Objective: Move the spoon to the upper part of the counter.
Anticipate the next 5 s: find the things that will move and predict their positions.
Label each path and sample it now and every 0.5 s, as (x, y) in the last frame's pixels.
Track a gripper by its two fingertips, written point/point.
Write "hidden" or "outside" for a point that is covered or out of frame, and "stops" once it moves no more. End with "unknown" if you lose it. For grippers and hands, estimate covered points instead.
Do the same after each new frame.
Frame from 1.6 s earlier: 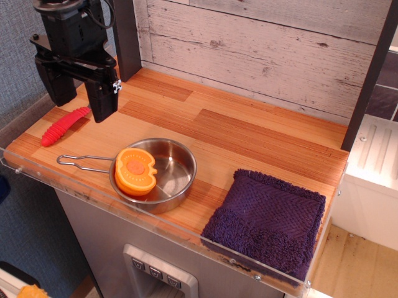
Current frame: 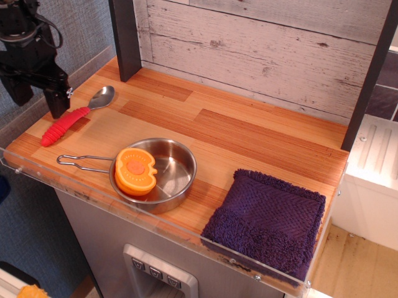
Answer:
spoon with red handle: (77, 115) (75, 115) (70, 114) (80, 97) (101, 69) (194, 103) (235, 123) (237, 125) (235, 134) stops
black robot gripper: (24, 103)/(58, 117) (36, 113)/(69, 124) (49, 122)/(72, 130) (66, 104)/(84, 111) (88, 76)/(107, 82) (179, 111)/(200, 119) (221, 132)/(241, 140) (221, 135)/(240, 144) (215, 136)/(243, 147) (173, 127)/(211, 144) (111, 123)/(150, 145)

